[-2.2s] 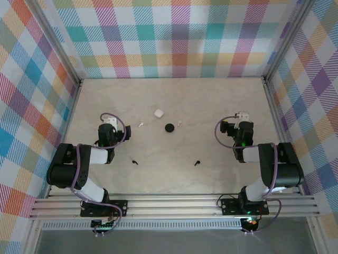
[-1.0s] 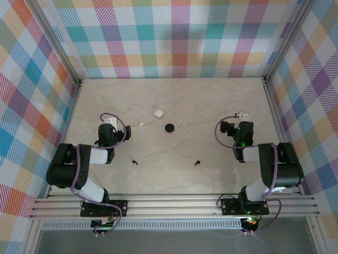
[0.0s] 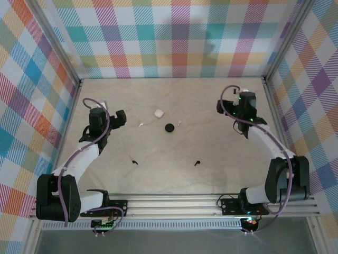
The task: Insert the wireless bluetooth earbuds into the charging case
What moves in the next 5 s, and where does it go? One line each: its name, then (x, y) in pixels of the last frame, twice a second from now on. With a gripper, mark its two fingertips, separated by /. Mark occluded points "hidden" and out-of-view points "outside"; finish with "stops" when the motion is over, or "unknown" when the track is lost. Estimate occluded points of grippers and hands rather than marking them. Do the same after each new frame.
round black charging case: (170, 128) (170, 128) (170, 128) (170, 128) (170, 128) (167, 124) (163, 119) (159, 113) stops
robot's left gripper: (102, 118)/(120, 113) (119, 141)/(136, 136) (120, 145)/(137, 140) (123, 146)/(139, 142) (123, 148)/(140, 144) (130, 144)/(145, 142) (146, 127)/(158, 129) (152, 121)/(161, 122) (156, 115)/(163, 117) (156, 115)/(164, 116) (160, 115)/(163, 116)
robot's right gripper: (220, 103)/(237, 105) (167, 124)/(182, 121) (167, 125)/(181, 124) (162, 126)/(174, 125) (164, 129)/(175, 128) (165, 129)/(173, 129) (156, 113)/(163, 117) stops

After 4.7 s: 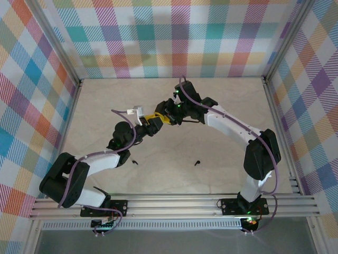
round black charging case: (159, 116) (159, 115) (155, 110) (157, 117) (158, 122) (159, 121) (160, 111) (162, 101) (162, 98) (160, 96) (159, 97)
robot's left gripper: (157, 116)/(163, 117) (161, 116)/(163, 117) (152, 111)/(154, 112) (157, 119)/(158, 120) (158, 124)/(158, 126) (158, 127)/(158, 129) (152, 122)/(155, 130) (144, 112)/(149, 114) (160, 106)/(161, 107) (162, 101)/(162, 102) (159, 101)/(160, 101)
robot's right gripper: (156, 113)/(162, 118) (156, 112)/(163, 119) (175, 102)/(180, 105) (175, 114)/(178, 112) (166, 118)/(167, 113) (159, 127)/(158, 123) (156, 124)/(156, 123) (164, 101)/(165, 101) (164, 94)/(164, 94) (163, 94)/(163, 94) (162, 97)/(162, 96)

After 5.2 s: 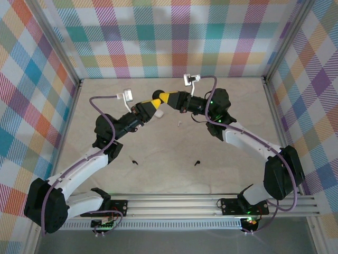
round black charging case: (158, 97) (164, 102) (163, 121) (163, 125) (163, 127) (161, 130) (158, 133) (156, 135) stops
robot's left gripper: (159, 100)/(160, 101) (162, 105)/(163, 106) (160, 122)/(161, 124) (161, 127)/(161, 129) (160, 131)/(161, 133) (157, 131)/(158, 133) (154, 134)/(156, 135) (154, 138)/(155, 139) stops
robot's right gripper: (161, 96)/(161, 96) (168, 100)/(172, 94) (170, 118)/(173, 108) (164, 127)/(168, 116) (163, 119)/(169, 109) (167, 113)/(175, 108) (195, 144)/(203, 146) (202, 157)/(206, 160) (197, 160)/(202, 163) stops

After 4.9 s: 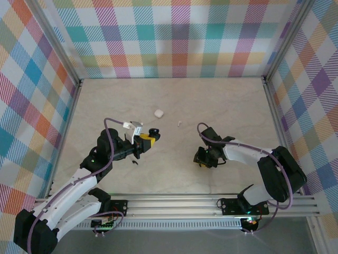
black earbud: (200, 164) (196, 164) (196, 164) (196, 164) (196, 164) (194, 163) (189, 153) (177, 135) (167, 131) (158, 127) (156, 127)
robot's right gripper: (196, 162)/(200, 164) (194, 161)/(199, 163) (194, 158)/(199, 160) (192, 160)/(197, 160) (192, 163)/(197, 161) (193, 162)/(195, 162) (188, 149)/(189, 149) (177, 130)/(177, 130) (163, 124)/(163, 124) (159, 123)/(159, 123) (158, 123)/(158, 123)

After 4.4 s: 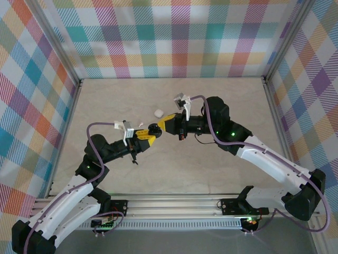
round black charging case: (155, 131) (154, 130) (153, 129) (152, 128) (152, 128) (152, 129) (152, 129) (150, 130) (146, 132) (143, 133) (136, 139)
black earbud: (158, 127) (157, 127) (155, 127) (154, 126) (154, 128) (154, 128) (154, 129) (152, 130) (148, 132) (145, 134) (138, 141)
robot's left gripper: (153, 134)/(154, 136) (152, 133)/(153, 134) (151, 132)/(152, 134) (150, 131)/(151, 133) (151, 132)/(152, 133) (151, 132)/(152, 134) (150, 133)/(151, 134) (150, 132)/(150, 134) (148, 131)/(149, 133) (142, 137)/(143, 138) (130, 147)/(132, 148)
robot's right gripper: (159, 123)/(160, 123) (158, 124)/(158, 123) (157, 124)/(157, 123) (155, 125)/(155, 125) (155, 126)/(156, 126) (155, 127)/(156, 126) (155, 128)/(157, 126) (156, 128)/(158, 126) (157, 127)/(161, 124) (153, 129)/(157, 127) (148, 132)/(152, 130)

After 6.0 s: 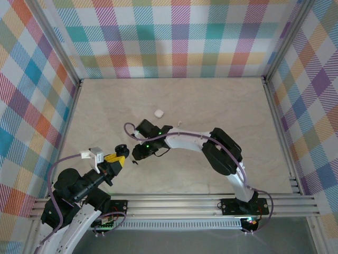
round black charging case: (122, 151) (122, 152) (121, 152) (125, 151) (132, 148) (138, 146) (149, 146) (159, 146) (161, 146) (163, 144) (164, 143)
black earbud: (125, 153) (124, 153) (124, 154) (128, 153) (134, 150) (140, 148) (151, 148) (162, 148) (163, 148) (165, 146) (166, 145)
black earbud: (135, 162) hidden hidden hidden hidden hidden hidden (183, 148) stops
robot's left gripper: (122, 155)/(123, 156) (121, 155)/(122, 156) (121, 156)/(122, 157) (121, 156)/(123, 157) (128, 155)/(129, 155) (137, 149)/(139, 150) (149, 143)/(150, 144) (161, 148)/(162, 149) (159, 148)/(160, 150) (162, 146)/(163, 148) (161, 146)/(162, 147)
robot's right gripper: (135, 157)/(140, 155) (133, 162)/(138, 159) (133, 163)/(137, 160) (146, 156)/(148, 155) (173, 148)/(175, 147) (182, 148)/(189, 146) (195, 145)/(201, 146) (189, 149)/(192, 150) (185, 149)/(187, 150) (185, 145)/(186, 146) (182, 145)/(184, 146)

